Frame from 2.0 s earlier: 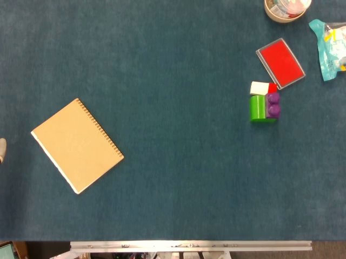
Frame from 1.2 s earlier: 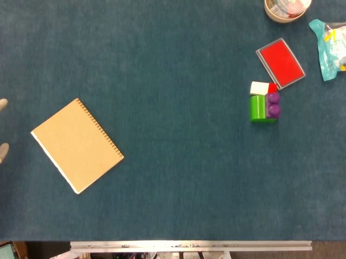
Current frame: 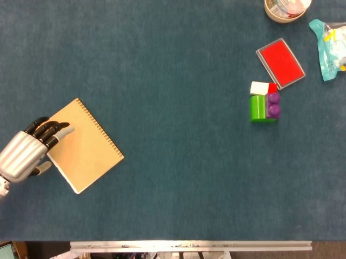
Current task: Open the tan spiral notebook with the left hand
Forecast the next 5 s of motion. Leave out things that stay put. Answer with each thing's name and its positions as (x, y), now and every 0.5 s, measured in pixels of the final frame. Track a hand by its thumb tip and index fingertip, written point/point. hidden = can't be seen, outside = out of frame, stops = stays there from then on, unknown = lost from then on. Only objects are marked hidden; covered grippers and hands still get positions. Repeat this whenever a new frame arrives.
tan spiral notebook: (77, 146) (77, 146) (80, 145) (94, 137) (109, 125) (118, 119) (118, 121) (113, 126) (86, 137) (90, 141) (108, 150)
left robot hand: (50, 163)/(74, 128) (51, 163)/(72, 127) (57, 163)/(77, 126) (73, 156)/(87, 117) (92, 141)/(101, 106) (109, 131)/(115, 114) (110, 129)/(114, 126) (100, 132)/(105, 132) (68, 138)/(73, 140) (89, 141)/(94, 143) (132, 153)/(138, 154)

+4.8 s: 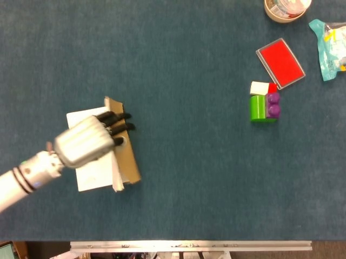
tan spiral notebook: (103, 147) (114, 154) (118, 151) (123, 150) (132, 151) (136, 155) (127, 156) (119, 156) stops
left robot hand: (116, 146)/(121, 147) (151, 161)/(158, 162) (152, 162)/(178, 148) (158, 162)/(195, 140) (167, 162)/(208, 140) (177, 165)/(221, 145) (174, 167)/(217, 141) (178, 160)/(208, 133) (166, 146)/(188, 113) (139, 132)/(152, 92) (53, 131)/(55, 87)

